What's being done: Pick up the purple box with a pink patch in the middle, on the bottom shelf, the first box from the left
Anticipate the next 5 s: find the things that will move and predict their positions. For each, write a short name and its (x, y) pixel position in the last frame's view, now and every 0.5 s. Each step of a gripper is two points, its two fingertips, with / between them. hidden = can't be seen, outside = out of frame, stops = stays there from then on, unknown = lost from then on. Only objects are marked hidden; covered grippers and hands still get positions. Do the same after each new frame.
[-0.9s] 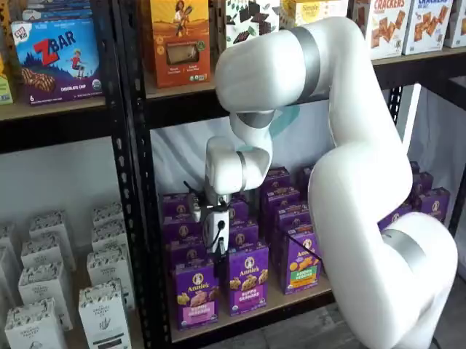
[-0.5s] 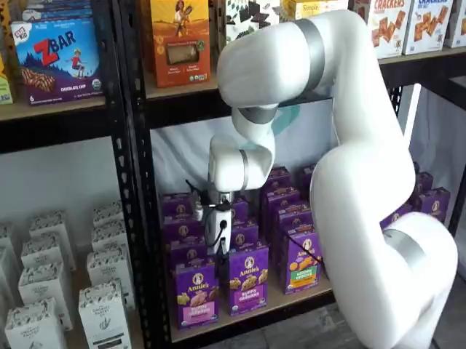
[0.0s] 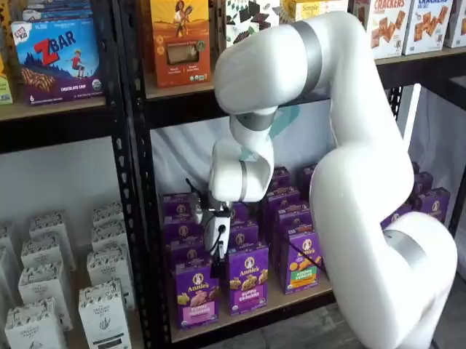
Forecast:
robot gripper: (216, 277)/(211, 263) (212, 276)/(207, 260) (213, 278)/(207, 262) (213, 284)/(207, 267) (211, 289)/(205, 272) (209, 292)/(203, 275) (208, 292)/(202, 276) (207, 292)/(202, 276) (207, 289)/(202, 277) stops

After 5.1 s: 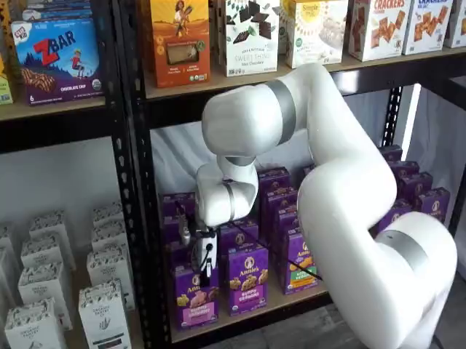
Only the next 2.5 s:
purple box with pink patch: (196, 295) (198, 296) (200, 297) (204, 298) (208, 299) (213, 300)
robot gripper: (205, 286)/(202, 279) (207, 286)/(204, 279) (210, 286)/(207, 279) (213, 286)/(210, 279) (218, 285)/(215, 279) (223, 285)/(220, 278)

